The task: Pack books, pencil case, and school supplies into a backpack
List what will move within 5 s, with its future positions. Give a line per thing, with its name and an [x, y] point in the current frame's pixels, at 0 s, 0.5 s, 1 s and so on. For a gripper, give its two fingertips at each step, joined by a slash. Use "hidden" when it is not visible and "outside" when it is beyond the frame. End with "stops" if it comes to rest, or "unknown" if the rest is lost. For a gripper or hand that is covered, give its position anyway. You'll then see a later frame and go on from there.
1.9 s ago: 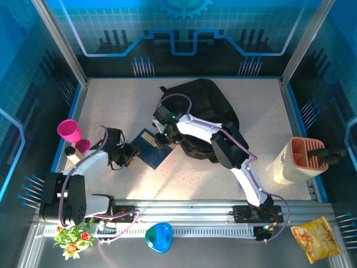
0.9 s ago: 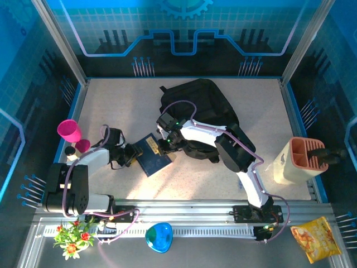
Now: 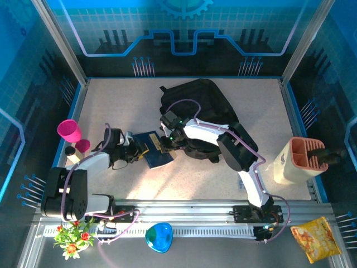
dark blue book with yellow label: [152, 150] [144, 135] [149, 120] [156, 114] [164, 111] [184, 107] [203, 103] [216, 103] [226, 107] [235, 110] [237, 116]
left gripper: [147, 149]/[142, 157] [136, 140]/[133, 143] [144, 123]/[142, 128] [152, 118]/[149, 123] [159, 117]/[157, 123] [173, 121]/[172, 129] [188, 124]/[186, 135] [197, 130]/[196, 140] [203, 139]/[201, 146] [210, 148]/[206, 151] [206, 141]/[203, 144]
right gripper: [162, 151]/[174, 153] [166, 126]/[167, 134] [174, 120]/[183, 129] [170, 118]/[177, 127] [175, 117]/[180, 126] [193, 114]/[197, 120] [210, 110]/[214, 115] [222, 110]/[225, 114] [230, 113]/[233, 118] [238, 117]/[241, 121] [240, 122]/[243, 126]

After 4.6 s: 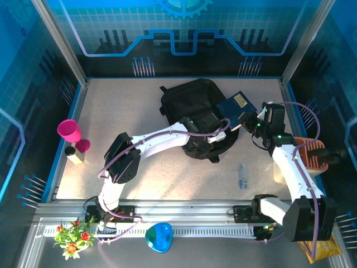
dark blue book with yellow label: [237, 111] [237, 117] [238, 123] [230, 125] [214, 125] [204, 122] [202, 123] hidden hidden hidden hidden
left gripper: [211, 150]/[208, 152] [205, 139]/[202, 141] [199, 128]/[196, 131] [196, 125]/[194, 127] [196, 126]/[194, 128] [196, 127]/[194, 128] [198, 126]/[195, 129] [199, 122]/[196, 129] [179, 117]/[178, 126] [172, 117]/[172, 125] [174, 121]/[174, 126]
right gripper: [240, 117]/[243, 122] [240, 123]/[243, 127] [240, 128]/[243, 132] [232, 130]/[235, 133] [218, 128]/[220, 131] [209, 123]/[212, 129] [212, 120]/[216, 126] [220, 117]/[223, 123] [221, 117]/[225, 123] [220, 122]/[224, 128] [220, 127]/[224, 133]

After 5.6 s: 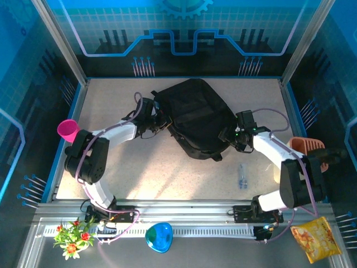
black backpack: [196, 118] [183, 116] [183, 116] [183, 116] [183, 116] [183, 116] [184, 117] [185, 116] [185, 115] [184, 113] [175, 109]
left gripper: [171, 121]/[170, 124] [165, 126]/[163, 130] [165, 126]/[163, 130] [165, 126]/[163, 130] [165, 126]/[163, 130] [165, 126]/[163, 130] [166, 126]/[164, 129] [165, 124]/[164, 127] [164, 123]/[162, 126] [162, 122]/[160, 125] [158, 125]/[150, 135]
right gripper: [219, 136]/[224, 141] [211, 122]/[215, 127] [204, 121]/[206, 128] [171, 137]/[175, 143] [166, 135]/[169, 139] [163, 134]/[165, 137] [172, 138]/[174, 141] [189, 147]/[192, 149] [200, 148]/[202, 151] [205, 144]/[207, 147] [189, 143]/[192, 145]

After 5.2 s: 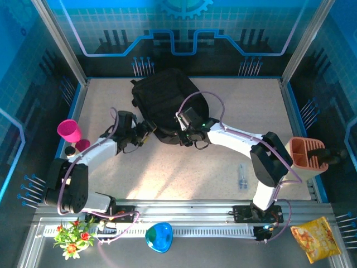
black backpack: [171, 107] [171, 107] [171, 107] [169, 107] [168, 110] [168, 110] [168, 111] [169, 113] [171, 116] [173, 123] [177, 125]
left gripper: [156, 127]/[145, 141] [168, 130]/[162, 143] [169, 133]/[166, 139] [166, 135]/[163, 138] [162, 129]/[159, 136] [186, 131]/[180, 138] [191, 140]/[183, 144] [184, 146]/[179, 149] [179, 154]/[176, 155] [181, 154]/[178, 157] [191, 116]/[188, 125]
right gripper: [181, 142]/[184, 145] [179, 144]/[182, 146] [185, 143]/[188, 146] [198, 135]/[201, 137] [198, 133]/[200, 135] [200, 133]/[202, 136] [202, 129]/[204, 132] [202, 123]/[204, 126] [203, 119]/[205, 122] [207, 124]/[208, 129] [205, 114]/[206, 122]

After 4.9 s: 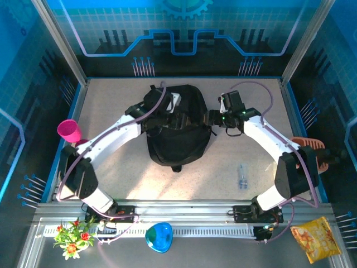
left gripper: [189, 118]/[186, 128] [197, 115]/[194, 121] [199, 119]/[195, 121] [198, 119]/[195, 121] [198, 121]/[195, 122] [196, 121]/[192, 121] [197, 126]/[189, 125] [197, 129]/[188, 127] [197, 125]/[188, 123] [194, 124]/[183, 121] [184, 124]/[172, 121]
right gripper: [205, 115]/[205, 123] [205, 114]/[209, 121] [206, 116]/[212, 123] [206, 118]/[213, 125] [207, 127]/[213, 132] [201, 139]/[204, 143] [206, 132]/[215, 139] [206, 131]/[216, 139] [206, 132]/[216, 139] [206, 132]/[215, 139] [206, 133]/[212, 138]

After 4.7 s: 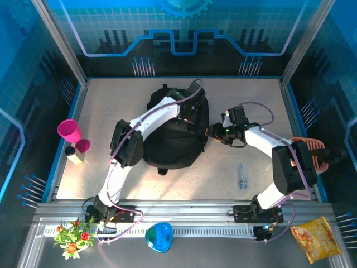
black backpack: [176, 128] [175, 127] [175, 127] [175, 127] [175, 127] [176, 127] [179, 126] [180, 126] stops
clear plastic stationery case: [243, 176] [243, 176] [243, 176] [243, 176] [242, 176] [240, 175] [232, 168] [216, 149] [200, 130] [195, 127] [196, 122]
left gripper: [192, 124]/[181, 121] [180, 123]/[168, 121] [171, 124]/[164, 126] [162, 124]/[159, 132] [160, 128]/[160, 140] [173, 140]/[172, 151] [188, 142]/[186, 152] [191, 122]/[185, 134] [193, 103]/[185, 116] [191, 107]/[192, 117] [188, 108]/[190, 114]
right gripper: [206, 132]/[215, 140] [206, 133]/[210, 137] [215, 144]/[228, 148] [224, 155]/[247, 160] [229, 165]/[258, 171] [228, 171]/[252, 178] [224, 165]/[241, 171] [210, 146]/[221, 152] [196, 127]/[200, 134] [193, 124]/[196, 131] [191, 120]/[192, 128]

